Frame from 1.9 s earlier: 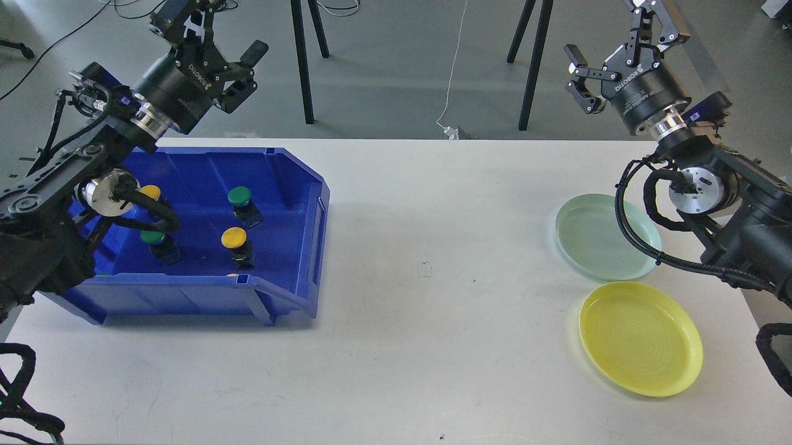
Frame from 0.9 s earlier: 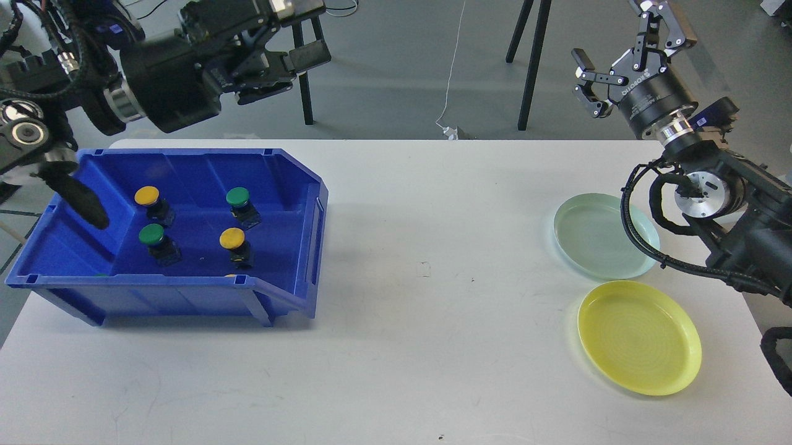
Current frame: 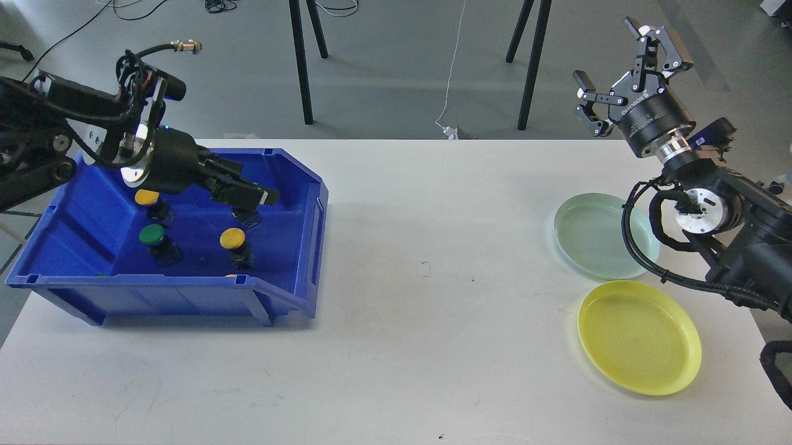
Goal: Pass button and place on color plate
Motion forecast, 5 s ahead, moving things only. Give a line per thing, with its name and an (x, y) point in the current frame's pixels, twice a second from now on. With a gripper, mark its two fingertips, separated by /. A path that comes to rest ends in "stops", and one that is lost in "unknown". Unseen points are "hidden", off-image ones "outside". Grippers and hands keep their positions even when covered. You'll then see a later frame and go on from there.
yellow push button: (238, 247) (238, 247) (238, 247) (238, 247) (240, 243) (294, 80) (430, 154) (440, 171) stops
robot's left gripper: (269, 194)/(234, 172) (255, 243)/(222, 221) (251, 241)/(216, 221) (254, 248)/(226, 232) (234, 244)/(234, 244) (261, 67)/(261, 67) (416, 156)/(416, 156) (426, 171)/(426, 172) stops
robot's right gripper: (625, 21)/(578, 69) (623, 28)/(576, 76) (625, 37)/(579, 83) (626, 41)/(581, 87) (625, 43)/(580, 88) (669, 20)/(617, 67) (559, 83)/(534, 133) (525, 149)/(495, 202) (513, 138)/(479, 194) (470, 148)/(442, 200) (449, 148)/(431, 181)

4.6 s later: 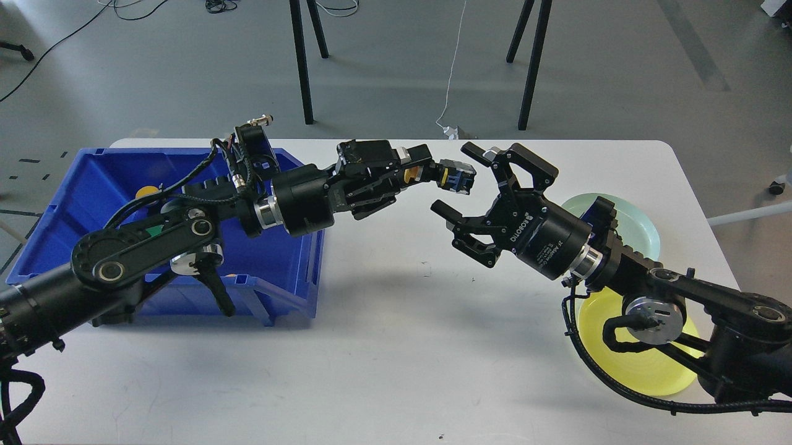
yellow push button: (441, 176) (444, 176) (447, 176) (492, 184) (659, 290) (663, 317) (622, 326) (614, 347) stops
robot's left gripper: (424, 173)/(424, 174) (425, 173)/(425, 174) (424, 163)/(422, 181) (420, 147)/(418, 187) (415, 142)/(415, 183) (414, 142)/(414, 184) (329, 60)/(353, 112) (187, 90)/(156, 94) (162, 225)/(123, 197) (166, 244)/(129, 220) (168, 244)/(142, 227)
robot's right gripper: (458, 150)/(434, 196) (442, 155)/(432, 174) (436, 163)/(436, 163) (473, 171)/(473, 171) (665, 268)/(665, 268) (672, 293)/(676, 315) (652, 260)/(650, 288) (719, 132)/(678, 166) (730, 136)/(687, 171) (728, 139)/(685, 174) (728, 144)/(685, 178)

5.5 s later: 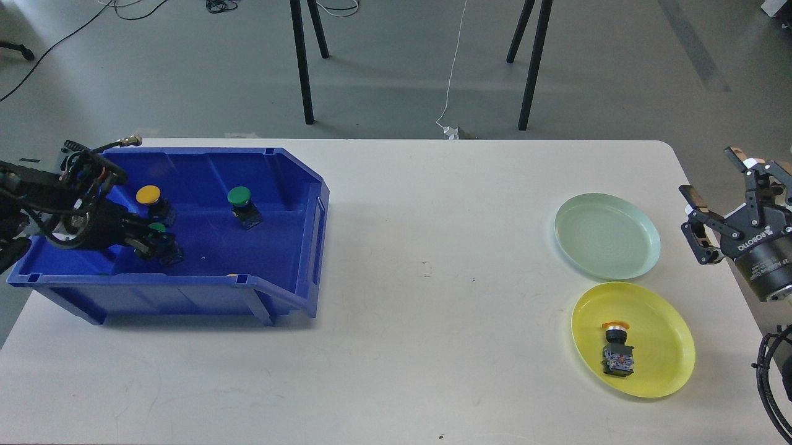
green push button: (163, 244) (268, 215) (374, 187) (453, 164) (452, 165) (452, 166) (449, 168) (448, 168) (444, 169) (445, 168) (533, 177)
robot's left gripper: (157, 237)/(154, 235) (174, 152)/(171, 150) (381, 128)/(378, 129) (434, 158)/(431, 159) (433, 159)/(430, 160) (433, 159)/(429, 160) (432, 159)/(428, 160) (433, 154)/(419, 163) (430, 151)/(414, 163) stops
robot's right gripper: (728, 148)/(686, 182) (731, 147)/(688, 181) (653, 138)/(616, 178) (497, 151)/(477, 193) (477, 151)/(456, 192) (464, 145)/(445, 181) (451, 160)/(451, 160) (452, 159)/(452, 159) (446, 161)/(446, 161) (447, 159)/(447, 159) (522, 150)/(522, 150)

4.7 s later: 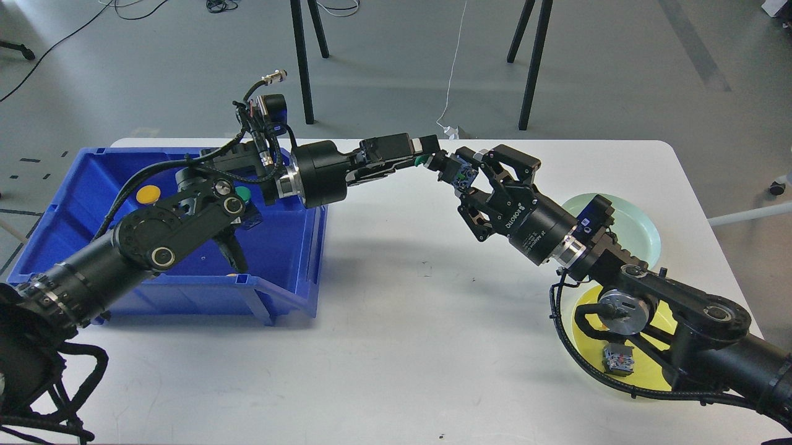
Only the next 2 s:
green push button: (448, 167) (598, 184) (650, 205) (635, 227) (620, 248)
robot's left gripper: (431, 150)/(414, 165) (427, 146)/(411, 165) (426, 145)/(410, 164) (425, 145)/(409, 164) (327, 75)/(344, 120)
robot's right gripper: (451, 159)/(451, 159) (612, 163)/(612, 163) (674, 203)/(675, 211) (652, 195)/(659, 222) (670, 73)/(637, 121)

